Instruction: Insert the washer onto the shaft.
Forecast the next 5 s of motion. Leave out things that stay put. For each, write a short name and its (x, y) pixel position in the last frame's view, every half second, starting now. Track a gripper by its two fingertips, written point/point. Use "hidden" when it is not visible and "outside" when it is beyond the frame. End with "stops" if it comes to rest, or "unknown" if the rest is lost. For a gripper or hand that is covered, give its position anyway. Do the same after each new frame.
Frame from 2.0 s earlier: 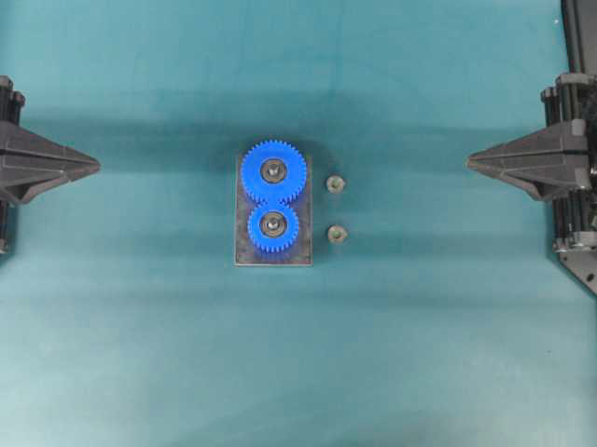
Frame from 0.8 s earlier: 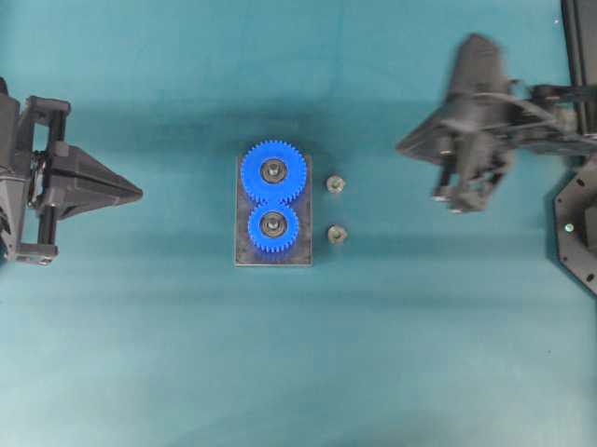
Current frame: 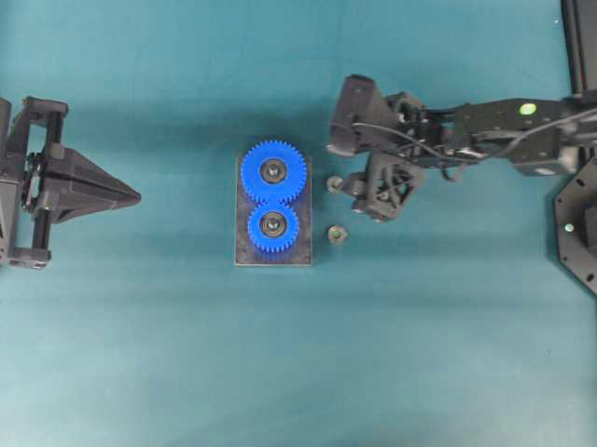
metal washer: (335, 183) (335, 183) (335, 183) (333, 182) (319, 174) (287, 170) (273, 170) stops
robot's left gripper: (136, 190)/(136, 194) (131, 188)/(130, 191) (131, 188)/(130, 191) (131, 187)/(130, 191) (130, 185)/(130, 189) (128, 181)/(128, 184) (127, 181)/(127, 184) (128, 181)/(127, 184) (128, 181)/(127, 185) (128, 180)/(127, 184) (122, 179)/(121, 183)
robot's right gripper: (336, 192)/(349, 151) (328, 202)/(340, 162) (330, 205)/(341, 166) (332, 195)/(336, 178) (318, 182)/(322, 164) (282, 178)/(286, 160) (271, 179)/(275, 161) (269, 178)/(273, 160) (269, 179)/(272, 161) (265, 190)/(274, 137) (330, 237)/(331, 185)

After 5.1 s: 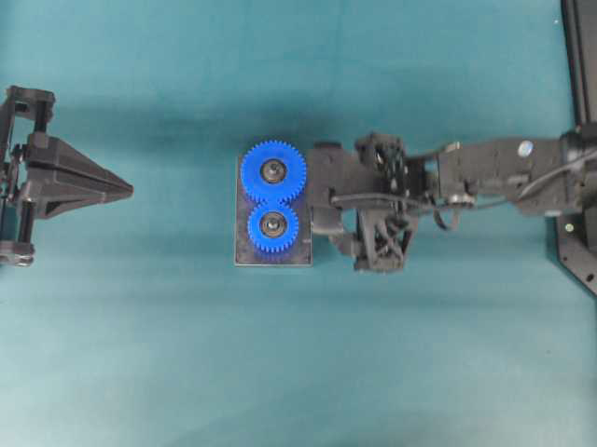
metal washer: (337, 234) (337, 234) (337, 234) (337, 234) (331, 232) (297, 225) (275, 223) stops
robot's right gripper: (333, 247)/(335, 196) (332, 260)/(335, 213) (337, 254)/(339, 216) (338, 246)/(340, 226) (341, 235)/(342, 217) (296, 222)/(298, 202) (272, 232)/(274, 212) (270, 234)/(272, 214) (270, 234)/(272, 213) (266, 244)/(270, 189) (312, 214)/(317, 156)

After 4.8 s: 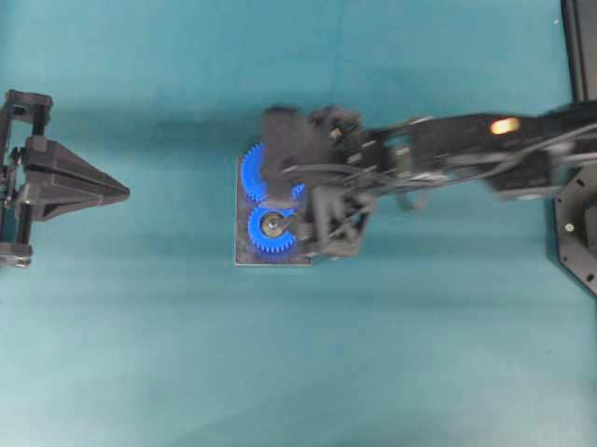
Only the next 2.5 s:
robot's left gripper: (118, 183)/(118, 186) (118, 186)/(118, 189) (117, 194)/(117, 198) (107, 196)/(107, 200) (107, 199)/(106, 202) (102, 204)/(101, 208)
robot's right gripper: (278, 228)/(283, 171) (351, 213)/(354, 153) (421, 228)/(419, 173) (449, 234)/(445, 196) (473, 227)/(471, 199) (482, 232)/(479, 206)

